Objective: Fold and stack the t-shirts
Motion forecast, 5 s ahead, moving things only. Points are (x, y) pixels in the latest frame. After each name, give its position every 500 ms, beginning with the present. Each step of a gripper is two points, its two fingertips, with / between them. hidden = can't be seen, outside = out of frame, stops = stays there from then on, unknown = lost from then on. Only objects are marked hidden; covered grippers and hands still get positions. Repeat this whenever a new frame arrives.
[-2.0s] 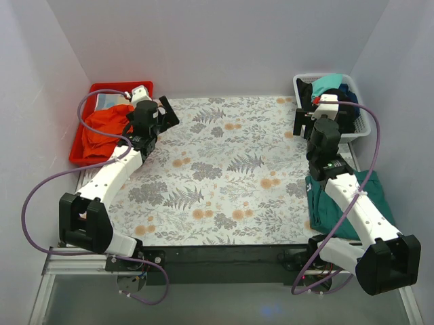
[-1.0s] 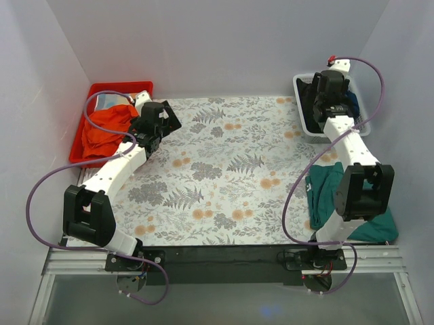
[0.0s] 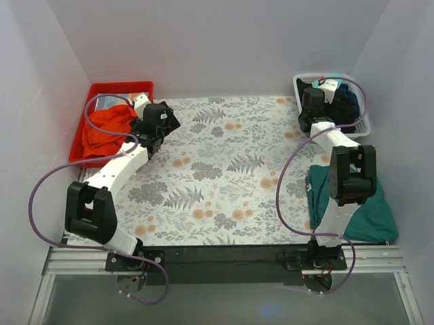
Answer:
black t-shirt: (334, 112) (334, 110) (332, 109) (314, 105) (273, 94) (238, 135) (225, 176) stops
white laundry basket with clothes: (332, 107) (332, 107) (331, 107) (323, 108) (320, 109) (317, 109) (316, 110) (317, 109) (322, 108) (326, 107) (330, 107)
robot's left gripper: (153, 132)/(173, 120) (154, 132)/(174, 120) (154, 132)/(175, 121) (155, 132)/(175, 121) (157, 132)/(177, 121) (153, 136)/(171, 122) (153, 144)/(171, 130) (184, 168)/(201, 162) (183, 184)/(200, 178) (186, 182)/(203, 176) (183, 182)/(202, 174)
robot's right gripper: (315, 110)/(331, 115) (318, 113)/(327, 116) (321, 113)/(321, 113) (308, 85)/(308, 85) (287, 55)/(287, 55) (240, 110)/(240, 110) (235, 154)/(251, 149) (262, 135)/(262, 135) (271, 124)/(271, 124) (291, 129)/(291, 129) (286, 137)/(289, 138)

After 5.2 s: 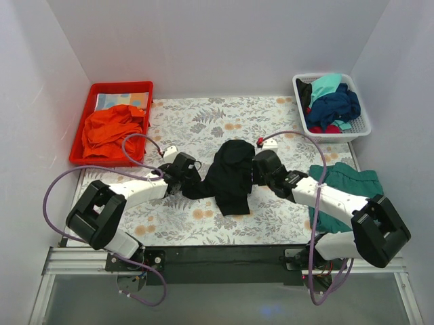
black t-shirt: (226, 177) (225, 178) (225, 179) (225, 179) (225, 178) (226, 175) (228, 172) (241, 149) (244, 147) (248, 143) (250, 140)
robot's left gripper: (182, 185)/(197, 178) (177, 189)/(191, 180) (175, 191)/(189, 181) (173, 192)/(187, 182) (171, 195)/(185, 185) (169, 196)/(184, 186) (168, 196)/(183, 187) (175, 194)/(191, 187) (204, 191)/(220, 190) (222, 190)/(238, 190) (217, 180)/(218, 180)
robot's right gripper: (254, 174)/(260, 174) (243, 200)/(250, 199) (240, 215)/(248, 212) (232, 217)/(242, 213) (228, 213)/(229, 212) (246, 213)/(246, 213) (261, 142)/(261, 142) (273, 81)/(273, 81) (283, 79)/(283, 79) (285, 84)/(285, 84) (294, 87)/(294, 87)

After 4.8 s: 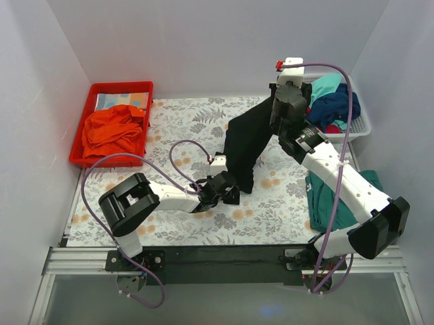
black t-shirt: (250, 140) (245, 139) (238, 137) (229, 136) (211, 139) (218, 120) (187, 99) (175, 125) (215, 155) (220, 155) (222, 156)
robot's left gripper: (228, 188)/(230, 188) (206, 155)/(208, 155) (170, 127)/(172, 126) (133, 93)/(135, 92) (168, 57)/(169, 56) (172, 42)/(174, 41) (95, 31)/(96, 30) (145, 2)/(147, 1) (229, 102)/(230, 102) (224, 107)/(243, 106) (178, 155)/(195, 146)
robot's right gripper: (287, 86)/(287, 86) (317, 82)/(317, 82) (346, 85)/(346, 85) (343, 80)/(343, 80) (299, 102)/(299, 102) (296, 122)/(296, 122) (290, 106)/(290, 106) (279, 125)/(279, 125) (289, 166)/(289, 166) (299, 169)/(299, 169) (298, 170)/(298, 170)

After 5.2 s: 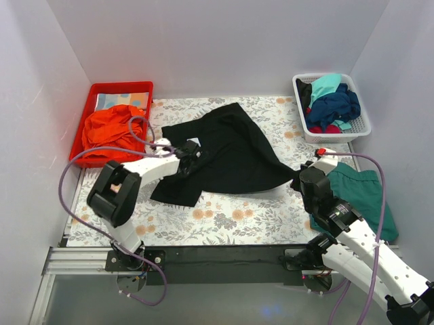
black t-shirt: (222, 156) (221, 156) (221, 156) (221, 156) (221, 156) (215, 153) (204, 141) (197, 136) (201, 143) (210, 124) (216, 80)
robot's left gripper: (162, 180)/(172, 174) (147, 196)/(156, 187) (147, 198)/(155, 189) (150, 198)/(155, 192) (154, 193)/(155, 192) (147, 182)/(148, 181) (124, 123)/(125, 122) (85, 58)/(86, 57) (100, 31)/(101, 29) (148, 30)/(149, 29) (65, 4)/(66, 3)
robot's right gripper: (297, 171)/(297, 171) (293, 174)/(293, 174) (292, 174)/(292, 174) (292, 175)/(292, 175) (293, 176)/(293, 176) (294, 175)/(294, 175) (310, 138)/(310, 138) (333, 114)/(333, 114) (326, 99)/(326, 99) (321, 62)/(321, 62) (369, 70)/(369, 70)

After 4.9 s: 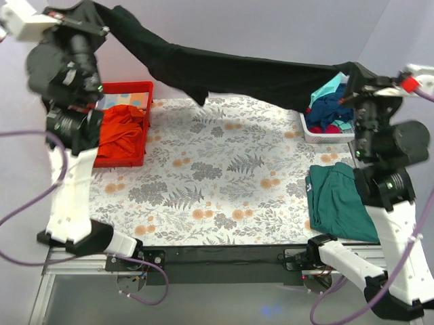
black t-shirt: (217, 71) (212, 114) (208, 145) (223, 80) (214, 98) (232, 146) (225, 155) (223, 157) (223, 152) (222, 144) (222, 143)
robot's left gripper: outside (54, 10)/(55, 9) (136, 23)/(137, 22) outside (142, 104)/(143, 103) (158, 190)/(159, 189) (137, 201)/(138, 200) (135, 204)/(136, 203) (155, 165)/(155, 164) (153, 139)/(154, 138) (155, 133)/(155, 133)
robot's right gripper: (355, 61)/(355, 61) (377, 76)/(377, 76) (319, 65)/(319, 65) (315, 48)/(315, 48) (292, 149)/(292, 149) (301, 191)/(301, 191) (303, 199)/(303, 199) (306, 198)/(306, 198) (306, 186)/(306, 186) (303, 166)/(303, 166) (301, 158)/(301, 158)

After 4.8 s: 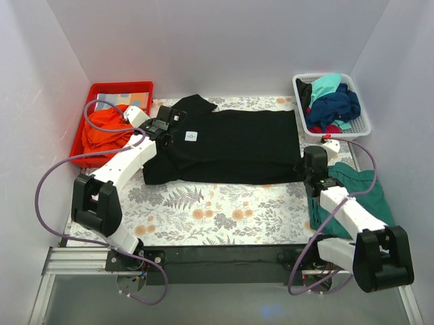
black t-shirt: (222, 143) (222, 142) (222, 142) (222, 142) (222, 142) (224, 146) (223, 159) (222, 166) stops
robot's left gripper: (152, 137)/(152, 136) (157, 131)/(158, 130) (153, 131)/(163, 121) (158, 165)/(167, 156) (153, 169)/(161, 160) (151, 177)/(157, 167) (151, 193)/(156, 183) (151, 189)/(156, 181) (172, 180)/(176, 177) (181, 187)/(185, 183) (181, 192)/(186, 188)
robot's right gripper: (303, 162)/(303, 162) (298, 152)/(298, 152) (295, 141)/(305, 145) (280, 165)/(287, 168) (283, 168)/(290, 171) (296, 177)/(301, 180) (297, 185)/(302, 188) (303, 186)/(307, 189) (303, 181)/(307, 184) stops

